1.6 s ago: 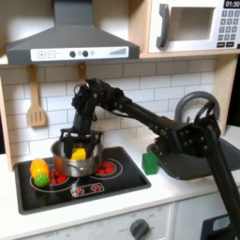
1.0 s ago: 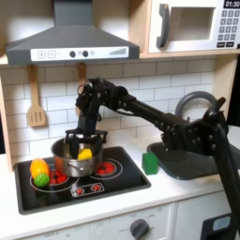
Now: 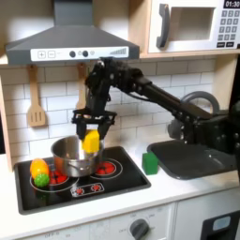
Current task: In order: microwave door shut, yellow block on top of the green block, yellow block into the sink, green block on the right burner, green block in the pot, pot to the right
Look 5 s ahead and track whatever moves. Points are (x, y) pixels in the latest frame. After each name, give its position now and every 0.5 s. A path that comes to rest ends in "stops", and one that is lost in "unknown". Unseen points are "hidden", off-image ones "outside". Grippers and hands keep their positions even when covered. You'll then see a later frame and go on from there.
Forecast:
yellow block: (91, 141) (106, 138) (121, 135) (132, 139) (141, 140) (146, 142) (148, 145) (150, 146) (151, 146) (150, 146) (150, 148)
gripper: (91, 134) (105, 129) (121, 129) (133, 133) (142, 135) (147, 136) (150, 140) (151, 141) (150, 140) (150, 141) (152, 142)

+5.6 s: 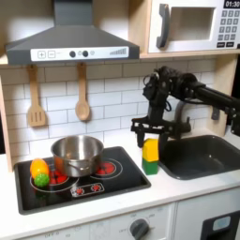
yellow block: (150, 150) (150, 150) (150, 150) (150, 150) (150, 150) (150, 150) (150, 150) (163, 156) (183, 165) (200, 172) (200, 172)
gripper: (151, 145) (151, 145) (152, 134) (145, 131) (137, 135) (131, 145) (131, 151) (139, 151) (150, 149) (145, 150) (147, 152)

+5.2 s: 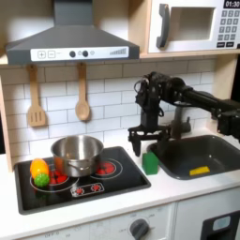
green block: (150, 164) (150, 164) (150, 164) (150, 164) (150, 164) (150, 164) (150, 164) (150, 164) (148, 163) (143, 161) (134, 163)
gripper: (149, 152) (152, 153) (152, 154) (151, 154) (151, 158) (150, 162) (149, 165) (148, 166) (149, 164) (141, 161) (132, 164)

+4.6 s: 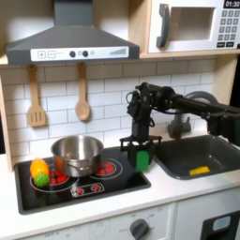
green block: (142, 160) (133, 163) (132, 163) (130, 167) stops
gripper: (139, 162) (131, 164) (129, 165) (130, 166) (131, 161) (136, 153) (141, 144) (145, 141) (145, 141) (133, 146) (130, 155)

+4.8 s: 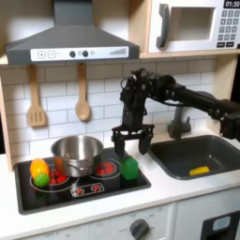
green block: (129, 168) (129, 168) (129, 168) (130, 168) (130, 169) (131, 168) (128, 158) (118, 147) (109, 144) (97, 142) (89, 144)
gripper: (131, 152) (131, 159) (129, 165) (128, 171) (127, 171) (127, 171) (124, 158) (114, 146) (104, 144) (92, 140) (85, 140)

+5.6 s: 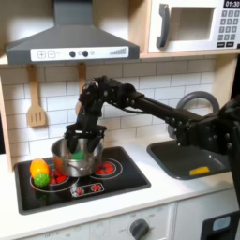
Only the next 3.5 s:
green block: (77, 159) (76, 159) (80, 160) (89, 160) (100, 159) (113, 159) (122, 158) (125, 158)
steel pot: (77, 156) (77, 156) (81, 156) (91, 157) (104, 156) (116, 156) (126, 155) (128, 155)
gripper: (80, 148) (83, 151) (89, 152) (101, 152) (114, 153) (127, 153) (137, 153) (138, 152)

